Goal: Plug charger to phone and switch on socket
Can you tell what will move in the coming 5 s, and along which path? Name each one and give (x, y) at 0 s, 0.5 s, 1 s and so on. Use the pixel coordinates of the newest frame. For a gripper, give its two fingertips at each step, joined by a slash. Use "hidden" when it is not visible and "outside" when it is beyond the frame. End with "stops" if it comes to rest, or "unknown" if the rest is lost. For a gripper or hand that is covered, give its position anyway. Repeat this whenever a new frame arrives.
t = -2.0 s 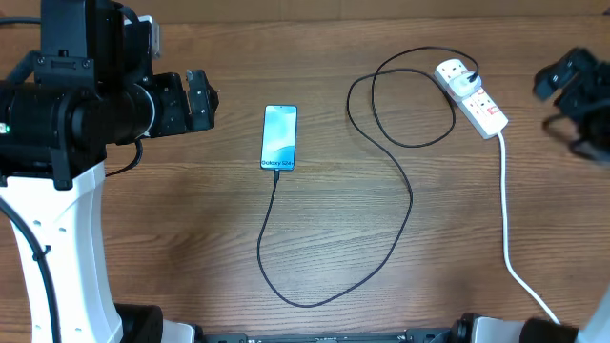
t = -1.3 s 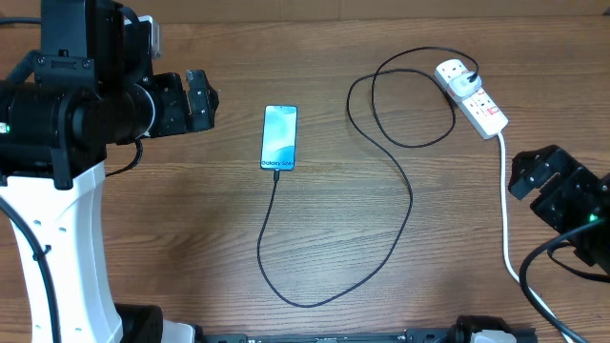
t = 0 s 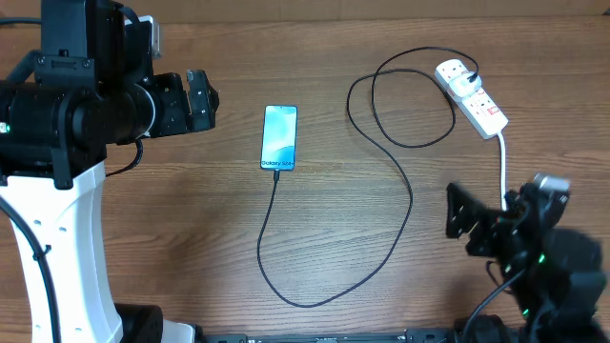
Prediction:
robot's right gripper: (451, 187)/(504, 192) (429, 200)/(476, 194) (422, 195)/(469, 186) (426, 195)/(475, 189) (427, 195)/(478, 188) (431, 194)/(484, 187) stops

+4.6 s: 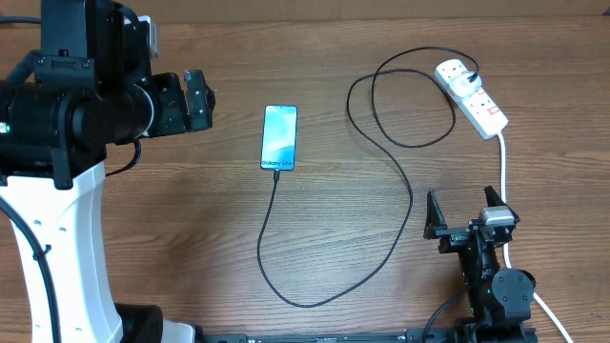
robot's left gripper: (145, 113)/(208, 102) (156, 119)/(215, 111) (154, 161)/(210, 156) (159, 201)/(212, 199) (163, 196)/(214, 196) (163, 194)/(214, 194) (162, 203)/(212, 199) (165, 201)/(217, 202) stops

